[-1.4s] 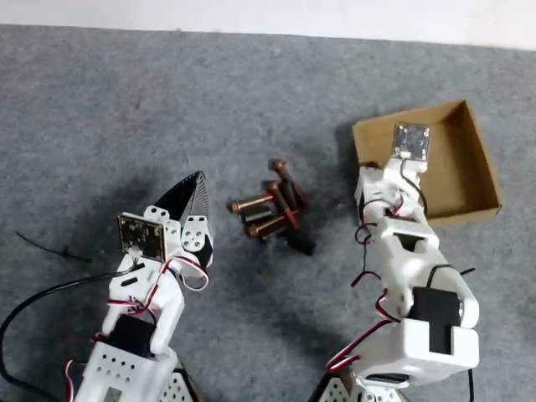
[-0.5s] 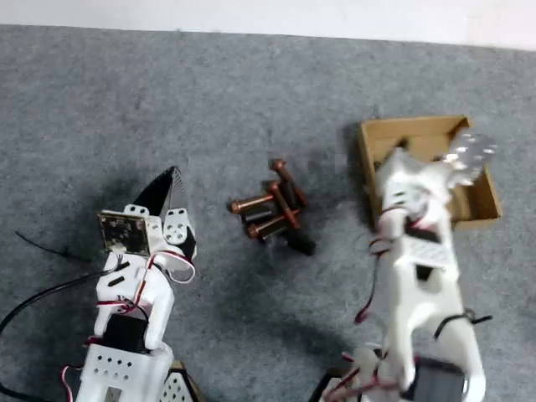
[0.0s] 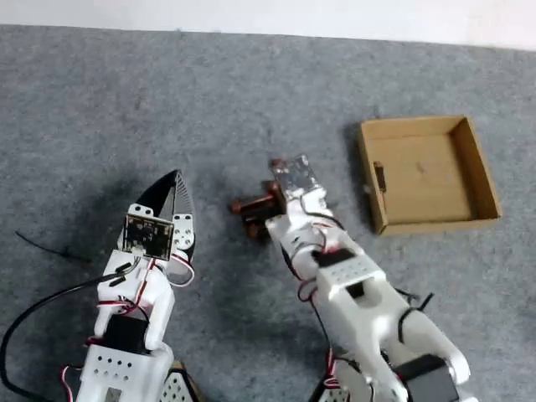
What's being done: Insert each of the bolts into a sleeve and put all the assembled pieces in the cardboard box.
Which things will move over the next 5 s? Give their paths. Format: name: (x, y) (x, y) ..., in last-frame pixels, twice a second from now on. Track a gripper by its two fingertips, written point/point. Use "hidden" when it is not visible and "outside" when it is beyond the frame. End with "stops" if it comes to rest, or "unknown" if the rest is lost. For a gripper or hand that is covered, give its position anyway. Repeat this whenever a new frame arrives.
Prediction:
left gripper: (175, 171)/(180, 172) (174, 171)/(179, 172) (174, 171)/(179, 172) (173, 171)/(178, 172) (173, 171)/(178, 172) (175, 180)/(180, 181) (198, 193)/(205, 195) (222, 207)/(247, 211) (228, 202)/(268, 203) (238, 198)/(275, 196) (249, 202)/(279, 199)
right gripper: (270, 224)/(298, 213) (273, 235)/(302, 221) (277, 246)/(305, 229) (283, 250)/(307, 234) (292, 249)/(307, 236) (299, 220)/(316, 212) (303, 205)/(322, 198) stops

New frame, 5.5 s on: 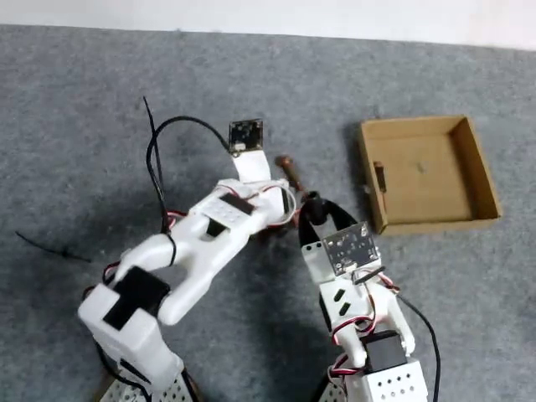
black sleeve: (315, 209) (315, 209) (315, 209) (315, 209) (315, 209) (315, 209) (315, 209) (312, 209) (306, 211) (300, 213) (296, 214)
copper bolt: (286, 203) (286, 203) (286, 203) (286, 205) (285, 206) hidden hidden hidden hidden hidden (242, 173)
copper bolt: (271, 223) (271, 223) (271, 223) (272, 223) (274, 226) (273, 229) (272, 233) stops
black sleeve: (273, 231) (273, 231) (273, 231) (274, 232) (274, 235) (271, 240) (269, 246) stops
left gripper: (261, 203)/(285, 199) (263, 203)/(286, 199) (267, 199)/(288, 195) (271, 199)/(287, 196) (273, 200)/(286, 199) (273, 202)/(285, 201) (270, 203)/(281, 204) (262, 198)/(274, 200) (254, 184)/(268, 184) (247, 170)/(262, 168) (236, 160)/(252, 156)
right gripper: (304, 207)/(323, 200) (304, 207)/(323, 200) (304, 207)/(323, 200) (304, 207)/(323, 200) (304, 207)/(323, 200) (304, 207)/(323, 200) (304, 207)/(323, 200) (301, 208)/(321, 201) (295, 210)/(314, 202) (289, 213)/(307, 204) (285, 214)/(303, 205)

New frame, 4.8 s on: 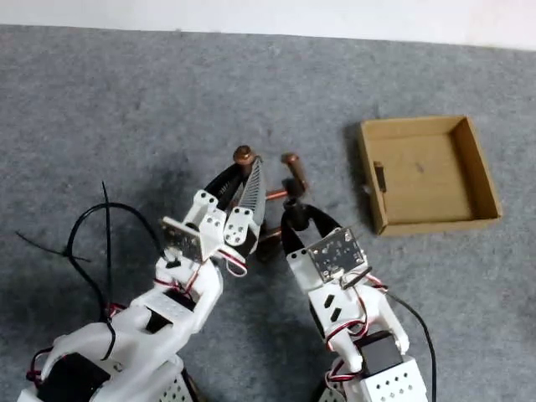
black sleeve: (296, 214) (296, 214) (296, 214) (280, 222) (264, 231) (261, 227) (262, 224) (263, 223) (262, 223) (264, 222) (275, 216)
copper bolt: (249, 173) (233, 173) (236, 179) (236, 178) (241, 180) (236, 177) (235, 177) (235, 177) (230, 178) (231, 179) (233, 184)
left gripper: (242, 162)/(258, 158) (226, 158)/(244, 153) (233, 168)/(248, 167) (236, 166)/(250, 165) (242, 168)/(255, 168) (237, 165)/(251, 165) (236, 165)/(250, 164) (237, 166)/(250, 165) (233, 168)/(245, 166) (233, 169)/(245, 168) (235, 178)/(247, 176)
right gripper: (285, 214)/(303, 205) (285, 214)/(303, 205) (285, 214)/(303, 205) (268, 224)/(286, 213) (253, 234)/(270, 221) (250, 229)/(267, 216) (252, 226)/(268, 213) (252, 224)/(270, 212) (252, 224)/(270, 212) (254, 223)/(271, 211) (263, 217)/(282, 206)

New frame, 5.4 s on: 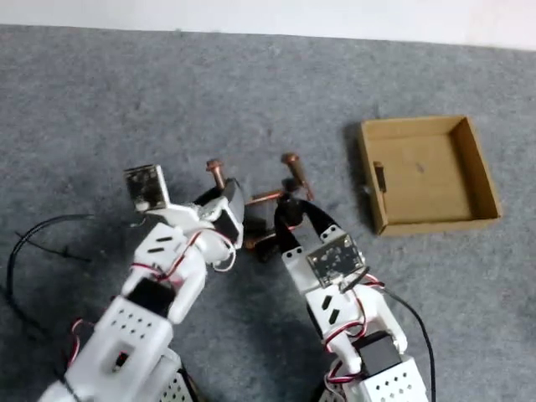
black sleeve: (290, 210) (322, 210) stops
copper bolt: (223, 186) (221, 221) hidden (179, 229) (181, 238) stops
left gripper: (223, 183)/(234, 180) (213, 219)/(226, 218) (186, 224)/(198, 223) (173, 221)/(185, 221) (174, 232)/(187, 232) (174, 236)/(190, 235) (172, 232)/(198, 230) (172, 228)/(210, 224) (172, 227)/(212, 223) (172, 226)/(214, 222) (175, 225)/(204, 223)
right gripper: (278, 209)/(298, 200) (310, 209)/(330, 203) stops

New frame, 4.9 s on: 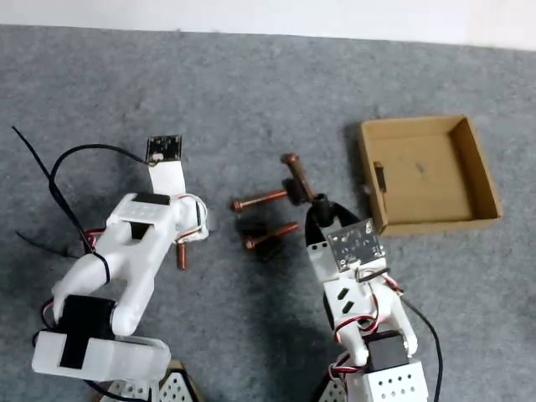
black sleeve: (322, 210) (322, 210) (322, 210) (303, 217) (284, 224) (278, 226) (275, 228) (272, 229) (268, 226) (259, 228) (257, 229)
copper bolt: (180, 242) (188, 242) (178, 228) (197, 207) (216, 186) (233, 188) (247, 195) (251, 198) (244, 195) (228, 185) (229, 187)
left gripper: (173, 225)/(206, 223) (183, 224)/(194, 224) (172, 213)/(184, 212) (189, 193)/(203, 192) (207, 172)/(221, 172) (219, 172)/(234, 170) (230, 177)/(245, 174) (234, 179)/(249, 175) (228, 175)/(243, 172) (211, 167)/(227, 164) (212, 169)/(228, 166)
right gripper: (311, 209)/(331, 203) (311, 209)/(331, 203) (311, 209)/(331, 203) (291, 217)/(310, 208) (271, 225)/(290, 213) (265, 228)/(283, 215) (262, 230)/(280, 216) (259, 230)/(277, 217) (257, 228)/(275, 214) (249, 230)/(266, 217) (246, 231)/(264, 218)

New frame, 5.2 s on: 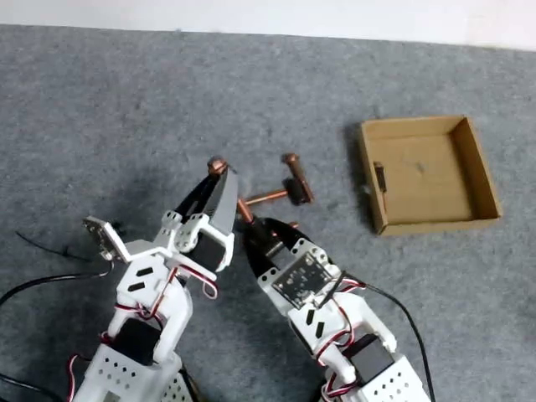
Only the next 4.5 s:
black sleeve: (257, 229) (260, 228) (264, 227) (267, 226) (283, 218) (308, 207) (354, 193) (370, 187) (407, 146) hidden
copper bolt: (232, 190) (241, 198) (250, 206) (259, 214) (281, 213) (309, 209) (354, 195) (371, 189) (406, 148) hidden
left gripper: (215, 172)/(230, 168) (224, 180)/(240, 177) (234, 188)/(250, 186) (243, 196)/(260, 194) (214, 185)/(239, 178) (187, 174)/(213, 165) (168, 165)/(174, 166) stops
right gripper: (246, 231)/(264, 218) (249, 230)/(268, 217) (252, 228)/(272, 216) (255, 227)/(276, 214) (272, 216)/(293, 206) (296, 204)/(318, 195) (342, 187)/(365, 184) (359, 180)/(380, 179) (395, 140)/(416, 149) (394, 170)/(414, 182)

